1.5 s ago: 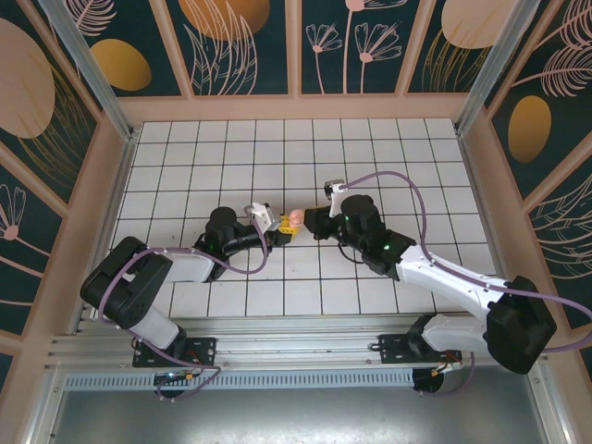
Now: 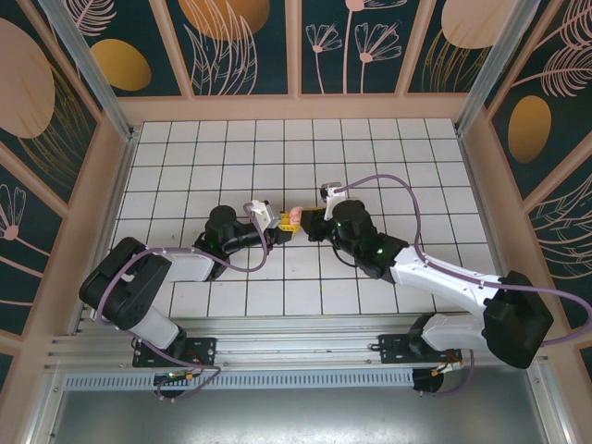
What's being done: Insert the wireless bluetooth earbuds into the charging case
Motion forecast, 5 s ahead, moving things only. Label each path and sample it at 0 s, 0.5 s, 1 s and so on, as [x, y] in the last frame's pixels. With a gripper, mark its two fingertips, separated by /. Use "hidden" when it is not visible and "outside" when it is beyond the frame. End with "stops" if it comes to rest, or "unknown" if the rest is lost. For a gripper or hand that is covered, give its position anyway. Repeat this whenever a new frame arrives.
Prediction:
robot's right gripper: [303, 212]/[307, 211] [301, 212]/[305, 211] [295, 216]/[304, 213] [296, 212]/[309, 208] [307, 202]/[314, 200] [301, 208]/[307, 208] stops

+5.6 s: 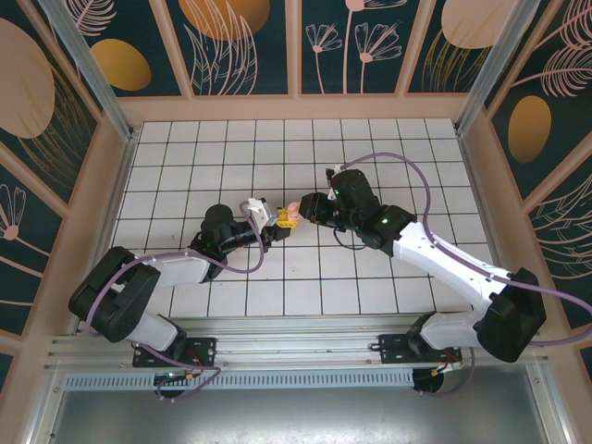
pink charging case: [294, 211] [295, 212] [295, 214] [295, 216] [292, 212] [255, 195] [221, 191] [201, 196] [194, 197] stops
pink earbud: hidden hidden [297, 216] [296, 219] [292, 215] [255, 198] [221, 193] hidden hidden hidden hidden
robot's left gripper: [295, 217]/[296, 221] [294, 218]/[296, 222] [294, 219]/[296, 223] [294, 222]/[296, 226] [291, 216]/[293, 221] [262, 200]/[264, 203] [217, 195]/[220, 195] [199, 201]/[202, 200] stops
robot's right gripper: [302, 205]/[309, 207] [304, 207]/[310, 209] [304, 210]/[307, 211] [303, 214]/[305, 214] [308, 205]/[314, 206] [305, 189]/[313, 187] [267, 224]/[272, 217] [239, 234]/[242, 226] [232, 244]/[234, 235] [236, 252]/[238, 243] [237, 250]/[238, 245]

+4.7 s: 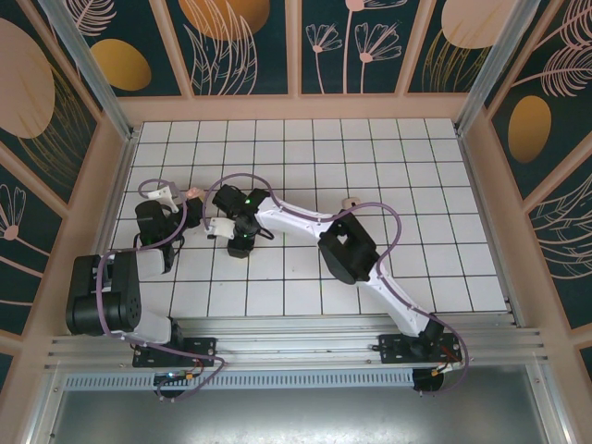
pink charging case: [194, 195] [194, 195] [210, 193] [240, 195] [277, 205] [283, 206] [281, 204] stops
pink earbud: hidden hidden hidden [240, 197] [277, 208] hidden hidden hidden hidden [280, 203] [280, 203]
robot's left gripper: [198, 201]/[201, 200] [198, 201]/[201, 200] [205, 197]/[208, 197] [250, 203]/[253, 205] [283, 211]/[285, 215] [285, 211]/[287, 215] [284, 209]/[286, 212] stops
robot's right gripper: [237, 253]/[239, 244] [237, 249]/[238, 245] [247, 234]/[249, 231] [279, 196]/[281, 194] [281, 189]/[284, 186] [277, 197]/[279, 194] [278, 198]/[280, 195] [278, 197]/[280, 194] [275, 200]/[281, 193] [280, 200]/[288, 190] [285, 197]/[289, 191]

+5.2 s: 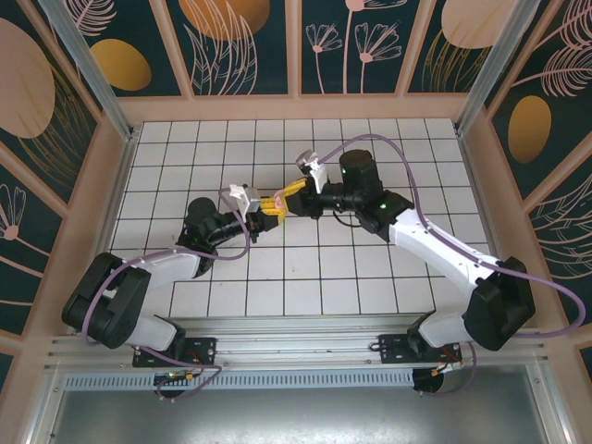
pink charging case: [280, 200] [281, 201] [281, 203] [281, 203] [281, 203] [281, 203] [281, 203] [281, 203] [285, 208] stops
pink earbud: [279, 203] [280, 205] [280, 206] [280, 206] [279, 206] [280, 207] [280, 207] [280, 207] [284, 212] stops
robot's left gripper: [283, 205]/[285, 209] [284, 206]/[285, 210] [284, 208]/[285, 212] [283, 209]/[285, 213] [283, 208]/[285, 212] [282, 208]/[284, 212] [282, 209]/[284, 213] [282, 210]/[284, 214] [285, 214]/[286, 218] stops
robot's right gripper: [282, 198]/[286, 192] [278, 198]/[282, 193] [281, 200]/[283, 198] [286, 205]/[287, 204] [279, 202]/[284, 196] [276, 203]/[281, 198] [281, 203]/[282, 201] [284, 206]/[286, 203] [298, 192]/[306, 183] [294, 199]/[299, 193] [290, 208]/[293, 202]

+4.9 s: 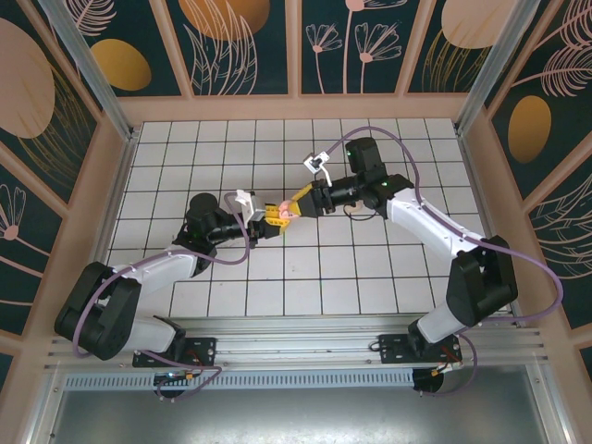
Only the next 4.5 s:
pink charging case: [288, 210] [290, 210] [297, 209] [304, 209] stops
robot's left gripper: [288, 215]/[289, 220] [288, 211]/[290, 216] [298, 196]/[301, 198] [311, 209]/[314, 209] [308, 214]/[312, 214] [295, 214]/[306, 212] [227, 190]/[254, 184] [154, 215]/[186, 201] [150, 215]/[183, 204] [148, 210]/[181, 200]
robot's right gripper: [290, 208]/[292, 202] [304, 207]/[308, 200] [345, 191]/[356, 193] [353, 198]/[365, 201] [356, 201]/[367, 204] [361, 198]/[373, 201] [374, 194]/[403, 200] [404, 198]/[434, 206] [402, 204]/[431, 209] [397, 202]/[427, 205]

